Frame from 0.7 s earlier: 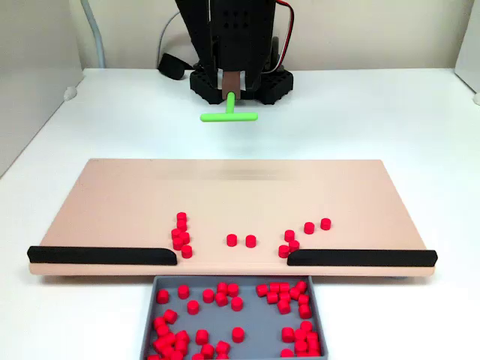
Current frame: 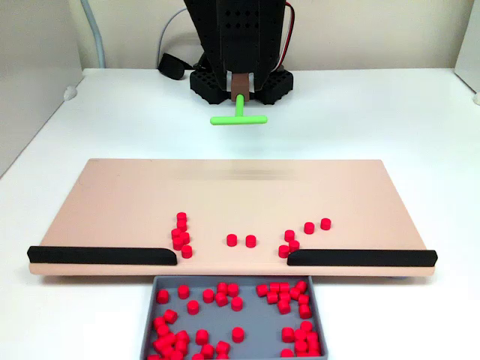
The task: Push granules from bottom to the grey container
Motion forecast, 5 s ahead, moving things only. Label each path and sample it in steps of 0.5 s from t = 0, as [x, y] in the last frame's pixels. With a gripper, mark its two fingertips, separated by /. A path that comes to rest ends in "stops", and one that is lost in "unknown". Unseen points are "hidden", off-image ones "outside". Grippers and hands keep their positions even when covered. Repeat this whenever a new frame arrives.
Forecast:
green T-shaped pusher with brown handle: [239, 101] [237, 101] [235, 101] [233, 101] [233, 103] [234, 107] [237, 117] [240, 128] [241, 152] [237, 173] [235, 185]
black robot gripper: [224, 91]/[257, 91] [222, 91]/[254, 91] [220, 91]/[252, 91] [218, 91]/[251, 91] [218, 92]/[251, 92] [219, 96]/[252, 96] [222, 105]/[254, 105] [224, 114]/[257, 114] [224, 136]/[256, 136] [221, 156]/[253, 156] [219, 167]/[252, 167]

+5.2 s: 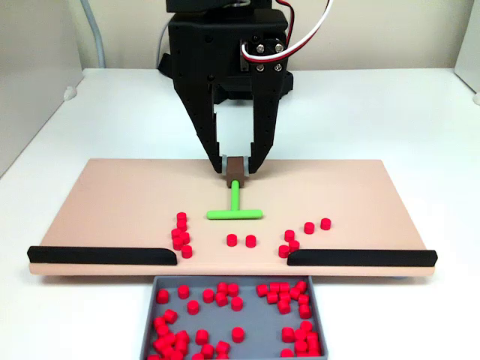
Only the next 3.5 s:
green T-shaped pusher with brown handle: [235, 191] [236, 196] [237, 205] [235, 222] [234, 244] [233, 253] [234, 204] [237, 139]
red cylindrical granule: [232, 240] [232, 240] [232, 240] [231, 256] [223, 337] stops
red cylindrical granule: [251, 241] [251, 241] [251, 241] [250, 256] [257, 304] stops
black robot gripper: [219, 173]/[251, 173] [219, 178]/[252, 179] [221, 187]/[253, 187] [217, 202]/[253, 202] [215, 223]/[252, 223] [213, 231]/[251, 231] [214, 185]/[252, 185] [217, 126]/[254, 126]

